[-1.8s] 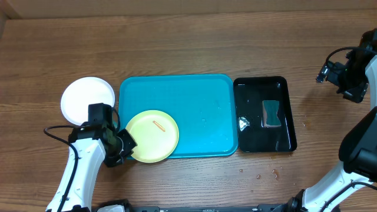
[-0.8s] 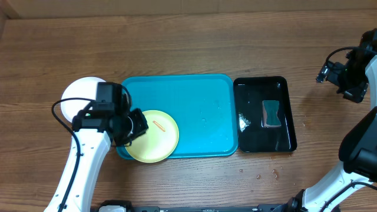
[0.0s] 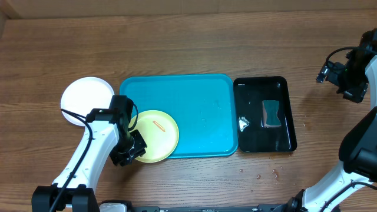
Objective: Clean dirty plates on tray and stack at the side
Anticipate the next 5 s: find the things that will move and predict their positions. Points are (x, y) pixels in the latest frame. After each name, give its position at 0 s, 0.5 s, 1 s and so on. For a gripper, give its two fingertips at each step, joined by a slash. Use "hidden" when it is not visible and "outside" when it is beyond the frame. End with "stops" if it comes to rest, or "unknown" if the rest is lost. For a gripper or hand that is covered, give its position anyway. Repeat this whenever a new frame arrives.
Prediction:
yellow plate: (152, 136) (152, 136) (162, 137) (167, 118) (171, 109) (182, 110) (183, 112) stops
robot's left gripper: (132, 161)/(140, 156) (134, 164)/(139, 160) (137, 158)/(138, 158) (147, 132)/(147, 131) (145, 116)/(145, 116) (158, 118)/(158, 118) (158, 120)/(158, 120) stops
robot's right gripper: (317, 82)/(343, 96) (317, 82)/(343, 96) (317, 82)/(343, 96) (317, 82)/(343, 96) (317, 82)/(343, 96) (317, 82)/(343, 96) (317, 82)/(343, 96) (317, 82)/(343, 96) (316, 82)/(342, 96) (299, 83)/(317, 100) (293, 87)/(309, 99)

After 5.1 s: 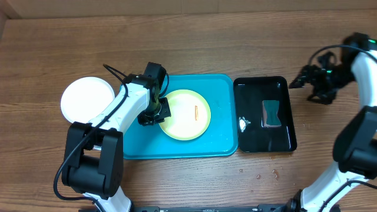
robot's right gripper: (286, 89)/(303, 99) (263, 101)/(284, 102) (267, 100)/(290, 102) (299, 94)/(323, 103) (297, 95)/(319, 105) (270, 107)/(287, 111) (267, 115)/(277, 116) (270, 116)/(271, 116) (270, 115)/(270, 115) (272, 108)/(272, 108) (273, 106)/(273, 106)

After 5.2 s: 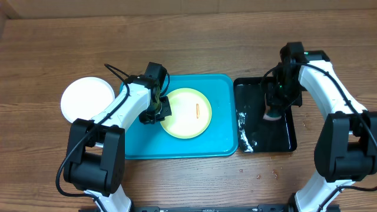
yellow plate: (186, 113) (190, 111) (193, 110) (195, 111) (196, 112) (195, 113) (195, 113) (195, 113) (195, 113) (195, 113) (194, 109)
green sponge: (273, 108) (269, 105) (241, 98) (212, 104) (213, 108) (203, 112) (194, 117) (217, 109) (243, 107) (255, 115) (262, 120)
robot's left gripper: (160, 119)/(160, 119) (166, 116)/(166, 116) (167, 116)/(167, 116) (170, 117)/(170, 117) stops
robot's right gripper: (273, 108)/(273, 108) (275, 99)/(275, 99) (236, 93)/(236, 93) (209, 107)/(209, 107) (212, 109)/(212, 109) (211, 110)/(211, 110) (194, 122)/(195, 122) (211, 101)/(211, 101) (258, 110)/(258, 110) (263, 118)/(263, 118) (260, 108)/(278, 109)

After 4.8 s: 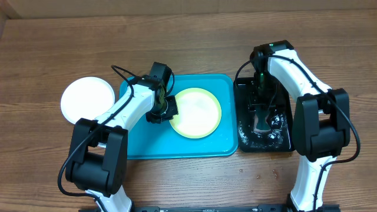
yellow plate: (195, 113) (191, 104) (188, 95) (184, 86) (221, 78) (246, 72) (256, 59) (271, 46) (279, 52) (266, 62) (240, 74)
robot's left gripper: (168, 118)/(170, 117) (167, 119)/(171, 117) (170, 119)/(170, 119) (160, 93)/(160, 93) (192, 73)/(192, 73) (220, 73)/(220, 73) (226, 53)/(226, 53) (257, 41)/(257, 41) (254, 62)/(254, 62) (250, 64)/(250, 64) (221, 77)/(221, 77)
robot's right gripper: (255, 118)/(273, 117) (280, 87)/(305, 93) (313, 79)/(340, 92) (316, 69)/(343, 82) stops

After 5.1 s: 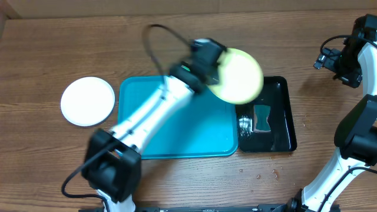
yellow plate: (235, 77) (130, 76) (81, 97) (84, 97) (88, 100) stops
robot's left gripper: (205, 73)/(205, 73) (104, 89)/(104, 89) (58, 111)/(59, 111) (60, 111)/(60, 111) (60, 113)/(73, 97) (70, 108)/(89, 87) stops
robot's right gripper: (316, 69)/(343, 82) (316, 69)/(343, 82) (316, 69)/(343, 82) (316, 69)/(343, 82) (316, 69)/(343, 82) (316, 69)/(343, 82) (316, 69)/(343, 82) (316, 69)/(343, 82) (337, 48)/(368, 64) (373, 61)/outside (355, 152)/outside

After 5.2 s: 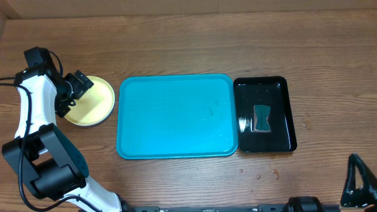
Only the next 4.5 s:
robot's left gripper: (71, 108)/(90, 87) (71, 108)/(90, 87) (71, 108)/(90, 87) (71, 108)/(90, 87) (71, 108)/(90, 87) (71, 108)/(90, 87) (71, 108)/(90, 87) (71, 108)/(90, 87) (71, 108)/(90, 87) (69, 85)/(93, 64)
robot's right gripper: (354, 154)/outside (353, 127)/outside (303, 124)/(344, 111) (280, 117)/(313, 109) (271, 121)/(301, 118) stops

